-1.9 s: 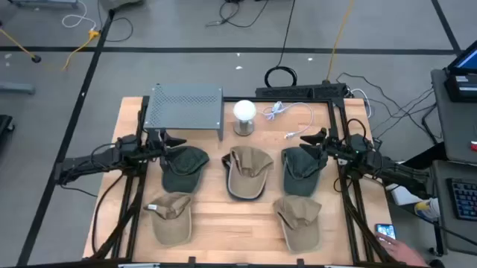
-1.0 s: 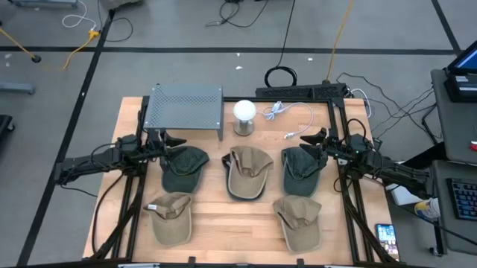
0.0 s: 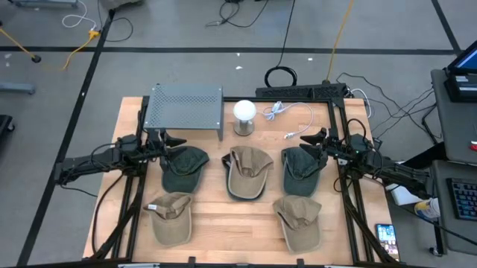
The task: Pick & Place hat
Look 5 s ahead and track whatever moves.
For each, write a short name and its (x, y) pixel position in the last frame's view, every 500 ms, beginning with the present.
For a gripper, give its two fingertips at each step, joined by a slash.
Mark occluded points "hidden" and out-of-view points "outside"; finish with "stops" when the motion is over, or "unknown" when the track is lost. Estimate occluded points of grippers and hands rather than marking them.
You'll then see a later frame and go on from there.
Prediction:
robot's left gripper: (188, 142)/(188, 149) (188, 142)/(188, 149) (187, 140)/(188, 148) (179, 136)/(179, 145) (177, 139)/(179, 147) (177, 152)/(179, 160) (177, 166)/(181, 172) (176, 174)/(179, 181) (164, 192)/(167, 201) (159, 220)/(160, 230) (168, 227)/(171, 236)

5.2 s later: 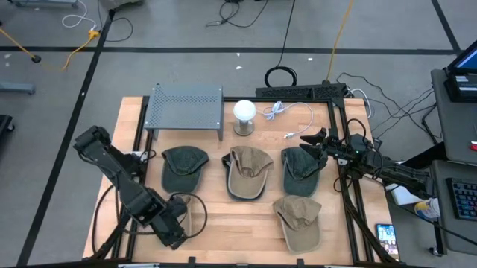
tan baseball cap: (171, 218) (171, 218) (171, 218) (172, 218) (174, 219) (180, 218) (200, 216) (223, 184) (223, 159) (223, 134) (223, 115)
robot's left gripper: (170, 227)/(176, 234) (182, 219)/(191, 222) (184, 215)/(193, 217) (185, 214)/(190, 215) (189, 215)/(189, 215) (193, 213)/(194, 213) (203, 213)/(203, 213) (210, 191)/(210, 192) (198, 161)/(198, 161) (188, 144)/(188, 145) (185, 126)/(185, 126)
robot's right gripper: (298, 147)/(299, 141) (298, 147)/(299, 141) (298, 147)/(299, 141) (298, 147)/(299, 141) (298, 147)/(299, 141) (298, 147)/(299, 141) (299, 147)/(299, 141) (300, 145)/(300, 140) (308, 138)/(307, 131) (312, 127)/(310, 121) (304, 111)/(302, 103)

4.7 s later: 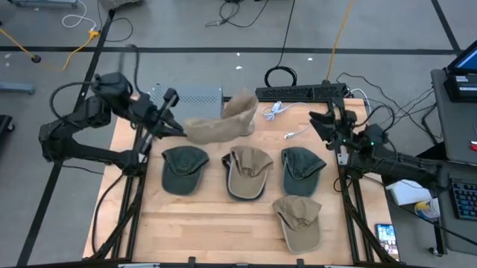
tan baseball cap: (224, 121) (223, 111) (229, 107) (234, 109) (238, 114) (240, 109) (241, 106) (246, 118) (248, 132) (247, 138) (247, 139)
robot's left gripper: (188, 134)/(188, 134) (187, 121)/(187, 121) (197, 111)/(196, 111) (199, 113)/(198, 113) (205, 112)/(205, 113) (208, 101)/(205, 103) (203, 91)/(195, 99) (203, 94)/(197, 102) (209, 114)/(205, 121) (219, 119)/(216, 127) (226, 132)/(221, 140)
robot's right gripper: (310, 119)/(309, 113) (295, 104)/(291, 94) (266, 111)/(261, 98) (258, 131)/(250, 117) (260, 128)/(258, 125) (260, 123)/(260, 123) (269, 115)/(269, 115) (266, 129)/(266, 129) (270, 141)/(270, 141) (270, 141)/(270, 141) (271, 147)/(271, 147)

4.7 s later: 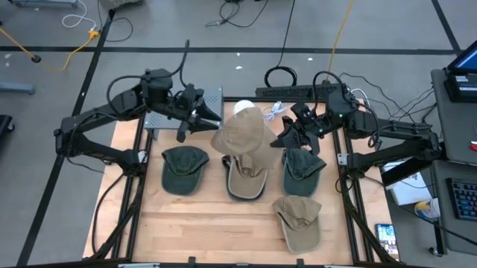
tan baseball cap: (247, 138) (247, 140) (247, 141) (248, 136) (202, 112) (218, 98) (213, 95) (206, 100) (201, 107) (195, 111) (182, 106)
robot's left gripper: (222, 122)/(220, 130) (226, 134)/(221, 141) (220, 142)/(219, 143) (219, 129)/(218, 129) (213, 101)/(213, 101) (205, 70)/(205, 70) (204, 67)/(204, 67) (205, 76)/(204, 76) (203, 95)/(203, 96) (193, 100)/(193, 102) (176, 93)/(175, 94)
robot's right gripper: (271, 144)/(271, 144) (271, 147)/(271, 147) (271, 147)/(271, 147) (276, 142)/(274, 140) (296, 125)/(293, 122) (287, 112)/(287, 108) (283, 113)/(282, 109) (277, 110)/(277, 106) stops

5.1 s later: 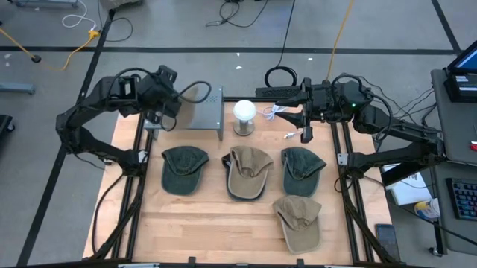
robot's left gripper: (174, 90)/(174, 91) (163, 84)/(162, 85) (175, 87)/(174, 88) (187, 92)/(186, 93) (198, 93)/(197, 94) (203, 91)/(201, 94) (205, 89)/(202, 98) (198, 79)/(205, 89) (201, 89)/(211, 89) (210, 97)/(217, 98) (209, 98)/(215, 100)

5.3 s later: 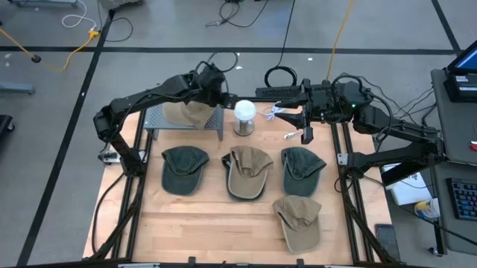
robot's left gripper: (227, 101)/(232, 103) (216, 87)/(222, 90) (205, 88)/(213, 91) (208, 92)/(219, 96) (210, 95)/(218, 99) (204, 93)/(212, 98) (205, 94)/(213, 99) (209, 96)/(217, 100) (206, 99)/(213, 104) (206, 103)/(213, 108) (200, 102)/(202, 103)

